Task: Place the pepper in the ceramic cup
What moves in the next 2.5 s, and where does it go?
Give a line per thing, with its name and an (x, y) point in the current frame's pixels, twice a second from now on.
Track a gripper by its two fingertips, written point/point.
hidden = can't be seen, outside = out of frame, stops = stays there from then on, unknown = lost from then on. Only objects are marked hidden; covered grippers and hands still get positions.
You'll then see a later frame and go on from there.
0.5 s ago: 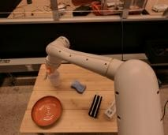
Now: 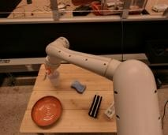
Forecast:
small red pepper: (48, 71) (47, 72) (46, 72) (46, 72) (46, 72) (45, 72)
robot's right gripper: (49, 72)/(49, 72) (49, 73)/(47, 72) (50, 75)/(45, 72) (49, 75)/(46, 72) (52, 77)/(42, 71) (52, 78)/(41, 70)

